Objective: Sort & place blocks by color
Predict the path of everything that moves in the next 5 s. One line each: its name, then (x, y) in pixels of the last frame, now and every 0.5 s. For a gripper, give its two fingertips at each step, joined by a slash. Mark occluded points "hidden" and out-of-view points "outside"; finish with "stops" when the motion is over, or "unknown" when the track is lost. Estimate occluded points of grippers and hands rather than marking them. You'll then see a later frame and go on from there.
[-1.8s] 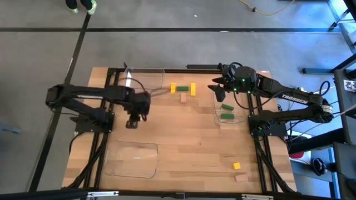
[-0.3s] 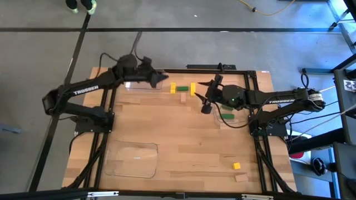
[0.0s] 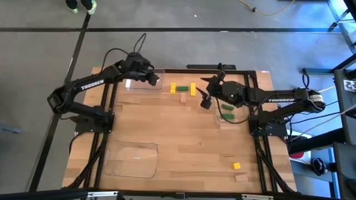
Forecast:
robot's left gripper: (156, 76)/(158, 78) (148, 85)/(152, 86) (142, 78)/(145, 78) (141, 79)/(145, 80) (144, 80)/(148, 80) (143, 78)/(150, 78) (152, 60)/(157, 64) (151, 73)/(151, 79) (150, 72)/(151, 78) (150, 71)/(150, 77) (148, 68)/(149, 74)
robot's right gripper: (196, 87)/(201, 78) (204, 80)/(210, 75) (207, 73)/(213, 69) (207, 72)/(213, 70) (207, 72)/(213, 70) (207, 72)/(213, 70) (203, 74)/(208, 71) (198, 84)/(201, 79) (196, 88)/(200, 85) (184, 94)/(191, 91) (181, 101)/(188, 99)

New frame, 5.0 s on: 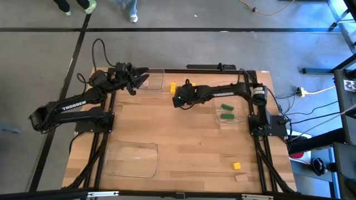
rectangular wooden block: hidden hidden hidden (179, 91) (176, 92) (173, 92) (164, 87) (151, 79) (148, 73) hidden hidden
robot's left gripper: (148, 68)/(149, 74) (148, 68)/(148, 74) (148, 68)/(148, 74) (154, 78)/(154, 85) (170, 89)/(170, 96) (178, 90)/(177, 97) (173, 87)/(173, 91) (152, 77)/(152, 81) (151, 71)/(152, 75) (138, 74)/(140, 76) (140, 77)/(142, 80)
robot's right gripper: (181, 101)/(188, 99) (179, 102)/(186, 101) (183, 104)/(187, 102) (181, 104)/(183, 101) (175, 99)/(175, 95) (175, 103)/(175, 99) (177, 102)/(179, 95) (191, 97)/(194, 86) (191, 95)/(195, 84) stops

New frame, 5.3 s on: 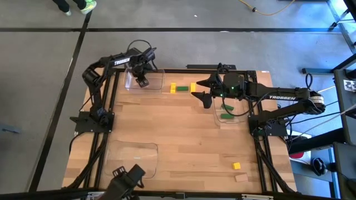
robot's left gripper: (138, 80)/(139, 83) (138, 83)/(139, 86) (136, 79)/(139, 86) (153, 64)/(157, 69) (152, 76)/(152, 84) (149, 76)/(149, 84) stops
robot's right gripper: (191, 93)/(197, 83) (191, 93)/(197, 83) (191, 93)/(197, 83) (191, 93)/(196, 83) (191, 92)/(196, 82) (191, 92)/(196, 81) (210, 122)/(211, 110) (240, 162)/(237, 147) (239, 173)/(237, 158) (237, 170)/(235, 156) (235, 166)/(234, 157)

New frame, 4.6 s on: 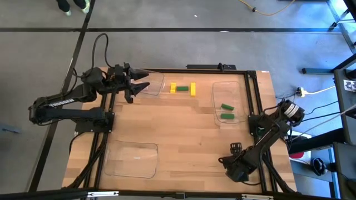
yellow cube: hidden hidden (211, 148) (196, 126) (182, 110) (180, 112) (164, 135) (147, 146) (147, 155) (147, 169) (147, 169)
robot's right gripper: (237, 169)/(234, 156) (235, 164)/(234, 158) (229, 161)/(228, 156) (187, 128)/(187, 124) (181, 109)/(180, 105) (180, 110)/(180, 106) (162, 142)/(162, 137) (146, 153)/(146, 148) (146, 157)/(148, 150) (156, 148)/(156, 140) (194, 137)/(196, 130)

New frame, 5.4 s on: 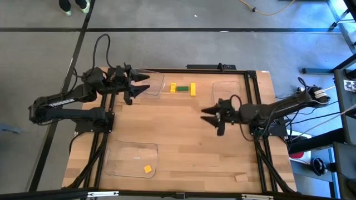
robot's left gripper: (150, 77)/(150, 86) (166, 95)/(165, 102) (163, 102)/(163, 102) stops
robot's right gripper: (200, 118)/(201, 112) (201, 107)/(202, 101) (201, 105)/(202, 99) (205, 125)/(206, 119) (232, 175)/(233, 168) (241, 186)/(241, 178) (237, 180)/(237, 172) (219, 164)/(219, 157) (212, 160)/(210, 152) (216, 161)/(216, 154) (217, 159)/(216, 152)

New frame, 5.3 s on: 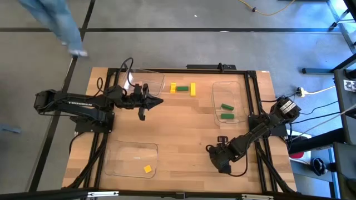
rectangular wooden block: hidden hidden (205, 144) (177, 111) (175, 97) (175, 96) (174, 96) (167, 92) (153, 87) (148, 83) (152, 74)
robot's left gripper: (163, 101)/(163, 101) (163, 100)/(163, 100) (163, 99)/(163, 99) (163, 94)/(163, 96) (169, 92)/(169, 99) (175, 94)/(175, 101) (176, 94)/(176, 100) (174, 94)/(174, 98) (151, 83)/(151, 87) (147, 84)/(148, 88) (152, 71)/(154, 74)
robot's right gripper: (218, 160)/(218, 153) (219, 158)/(219, 153) (206, 148)/(207, 144) (176, 116)/(177, 112) (174, 103)/(175, 99) (174, 102)/(174, 97) (174, 102)/(174, 97) (174, 102)/(176, 96) (188, 98)/(191, 88) stops

